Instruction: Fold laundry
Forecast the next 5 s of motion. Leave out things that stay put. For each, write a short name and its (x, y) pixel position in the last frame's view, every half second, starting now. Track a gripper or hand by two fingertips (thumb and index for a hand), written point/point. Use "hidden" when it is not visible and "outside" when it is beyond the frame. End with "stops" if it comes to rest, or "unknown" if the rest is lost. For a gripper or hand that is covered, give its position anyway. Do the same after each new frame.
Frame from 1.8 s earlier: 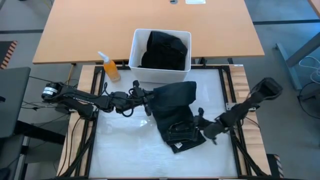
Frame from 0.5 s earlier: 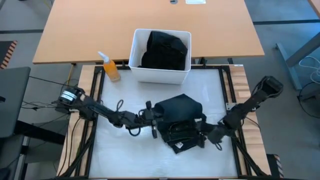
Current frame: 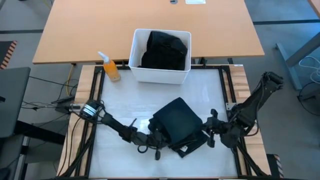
dark denim shorts: (178, 126) (181, 137) (183, 140) (175, 137) (164, 133) (154, 129) (152, 130) (154, 129) (159, 129) (163, 130) (167, 128)
left gripper: (170, 139)/(170, 141) (175, 150)/(174, 152) (167, 142)/(165, 152) (164, 141)/(162, 149) (163, 141)/(161, 146) (161, 141)/(160, 143) (155, 124)/(155, 126) (163, 112)/(162, 115) (159, 113)/(159, 116) (152, 118)/(151, 120) (148, 121)/(148, 122)
right gripper: (201, 127)/(201, 129) (186, 134)/(185, 136) (186, 144)/(185, 146) (182, 142)/(181, 144) (176, 137)/(176, 139) (170, 132)/(170, 134) (166, 139)/(166, 141) (167, 135)/(167, 137) (167, 137)/(166, 140) (165, 142)/(165, 144) (166, 143)/(166, 145)

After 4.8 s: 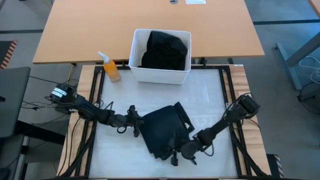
dark denim shorts: (166, 130) (168, 125) (171, 120) (176, 116) (179, 113) (187, 113) (202, 112) (204, 112) (206, 106) (207, 95) (207, 95)
right gripper: (165, 145)/(164, 147) (169, 140)/(169, 142) (174, 136)/(173, 138) (181, 127)/(180, 129) (181, 118)/(179, 119) (179, 113)/(177, 114) (189, 111)/(188, 112) (196, 119)/(194, 121) (197, 121)/(195, 122) (193, 109)/(190, 111) (200, 109)/(198, 111)

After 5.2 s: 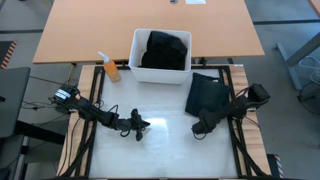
dark denim shorts: (207, 96) (207, 90) stops
navy shorts: (165, 51) (165, 51) (165, 51) (165, 51) (165, 51) (164, 50) (164, 50) (169, 47) (197, 37) (207, 105) (199, 118)
black handheld controller: hidden hidden hidden hidden hidden (187, 162) (180, 160) (175, 159) hidden hidden hidden
left gripper: (150, 123)/(150, 125) (151, 124)/(151, 126) (154, 124)/(154, 125) (159, 114)/(159, 115) (158, 114)/(158, 116) (157, 112)/(157, 114) (157, 112)/(157, 113) (156, 112)/(156, 113) (155, 112)/(155, 114) (155, 112)/(155, 114) (162, 123)/(162, 125)
right gripper: (203, 109)/(201, 111) (202, 102)/(200, 103) (202, 100)/(200, 101) (200, 94)/(198, 96) (179, 59)/(178, 62) (167, 45)/(165, 52) (163, 44)/(162, 48) (173, 39)/(172, 41) (233, 20)/(232, 23) (210, 83)/(210, 85) (197, 98)/(197, 100)
human hand: outside outside outside outside outside (195, 155)/(202, 155) (187, 153)/(194, 154) (181, 151)/(187, 152) outside outside outside

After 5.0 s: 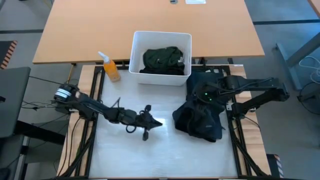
navy shorts: (199, 118) (199, 118) (197, 117) (195, 117) (170, 111) (161, 113) (164, 120) stops
left gripper: (162, 123)/(162, 125) (178, 120)/(178, 129) (177, 116)/(178, 121) (176, 111)/(177, 113) (150, 97)/(151, 99) (154, 115)/(153, 118) (160, 131)/(160, 133) (149, 127)/(149, 128) (141, 123)/(142, 125) (137, 120)/(140, 124) (136, 120)/(138, 124)
right gripper: (197, 98)/(197, 100) (194, 97)/(195, 100) (193, 101)/(193, 103) (191, 104)/(192, 106) (192, 97)/(192, 99) (188, 113)/(188, 115) (183, 130)/(183, 132) (183, 130)/(183, 132) (183, 130)/(183, 132) (184, 130)/(184, 133) (186, 131)/(184, 137)

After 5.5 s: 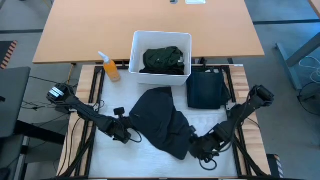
navy shorts: (162, 123) (162, 123) (162, 123) (162, 122) (161, 120) (171, 119) (173, 108) (171, 92) (171, 104) (169, 124) (163, 132)
left gripper: (135, 120)/(137, 122) (135, 120)/(137, 122) (135, 120)/(137, 122) (136, 119)/(137, 121) (136, 115)/(137, 117) (129, 100)/(129, 102) (129, 89)/(129, 91) (136, 70)/(137, 72) (136, 89)/(136, 91) (131, 123)/(131, 125) (127, 137)/(127, 139)
right gripper: (188, 134)/(183, 141) (187, 143)/(181, 149) (180, 146)/(177, 149) (180, 142)/(179, 144) (187, 132)/(187, 134) (203, 103)/(203, 105) (207, 92)/(206, 94) (205, 81)/(204, 83) (205, 107)/(205, 110) (184, 129)/(184, 134) (153, 132)/(154, 139)

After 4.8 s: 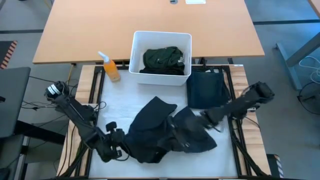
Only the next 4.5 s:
navy shorts: (166, 132) (157, 132) (152, 132) stops
left gripper: (130, 138)/(130, 140) (123, 135)/(124, 137) (118, 132)/(119, 134) (121, 132)/(123, 139) (123, 133)/(125, 142) (126, 134)/(127, 143) (126, 138)/(127, 142) (126, 140)/(126, 142) (126, 140)/(127, 142) (128, 142)/(129, 144)
right gripper: (162, 130)/(162, 138) (139, 134)/(142, 140) (126, 136)/(131, 141) (125, 135)/(130, 140) (124, 134)/(129, 140) (124, 133)/(129, 140) (149, 134)/(152, 142) (174, 134)/(175, 142) (184, 138)/(184, 142) (186, 138)/(186, 141)

